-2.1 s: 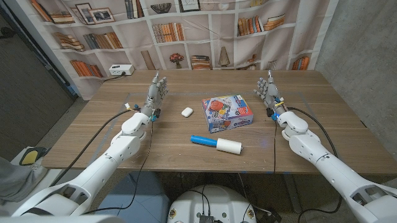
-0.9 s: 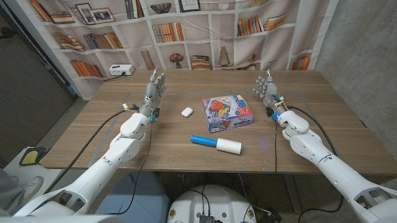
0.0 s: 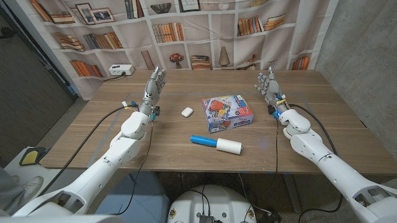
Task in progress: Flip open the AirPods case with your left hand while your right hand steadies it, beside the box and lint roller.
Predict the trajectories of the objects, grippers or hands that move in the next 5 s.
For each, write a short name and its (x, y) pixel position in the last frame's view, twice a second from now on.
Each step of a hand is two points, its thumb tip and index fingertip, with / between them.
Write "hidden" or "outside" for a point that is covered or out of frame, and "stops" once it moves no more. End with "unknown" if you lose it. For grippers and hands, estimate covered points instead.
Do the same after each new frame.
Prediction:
left robot hand: (158, 67)/(165, 70) (160, 68)/(165, 70) (161, 68)/(165, 70) (163, 69)/(166, 69) (165, 69)/(167, 67) (166, 68)/(167, 66) (167, 67)/(165, 64) (168, 70)/(166, 62) (170, 71)/(165, 58) (171, 72)/(163, 54) (172, 73)/(162, 50)

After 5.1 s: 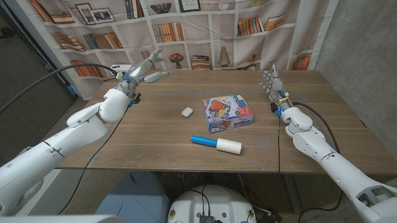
left robot hand: (172, 73)/(161, 50) (174, 75)/(165, 51) (177, 76)/(169, 51) (180, 76)/(173, 51) (182, 77)/(177, 51) (182, 80)/(181, 52) (182, 84)/(186, 56) (183, 87)/(188, 60) (183, 90)/(190, 63) (183, 92)/(192, 67) (183, 94)/(194, 70)

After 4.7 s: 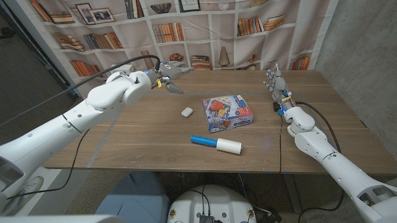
left robot hand: (184, 94)/(194, 68) (183, 94)/(194, 71) (181, 95)/(195, 75) (180, 97)/(196, 78) (179, 99)/(197, 81) (177, 101)/(195, 84) (176, 103)/(194, 85) (177, 105)/(195, 87) (177, 107)/(195, 89) (179, 109)/(197, 92) (180, 110)/(198, 93)

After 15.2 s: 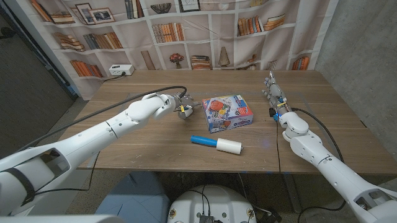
white AirPods case: (187, 112) (187, 112) (188, 110) (188, 107) (190, 102) (192, 96) (193, 92) (195, 88) (196, 83) (198, 80) (198, 78)
left robot hand: (184, 118)/(200, 104) (184, 118)/(201, 104) (185, 116)/(201, 101) (186, 113)/(202, 96) (188, 108)/(202, 89) (190, 102)/(200, 81) (192, 98)/(197, 76) (195, 94)/(195, 70) (198, 90)/(195, 65) (200, 86)/(193, 62) (200, 84)/(192, 61)
right robot hand: (271, 71)/(267, 78) (271, 72)/(267, 78) (271, 71)/(266, 78) (271, 71)/(266, 77) (270, 70)/(265, 77) (269, 68)/(263, 75) (268, 67)/(262, 72) stops

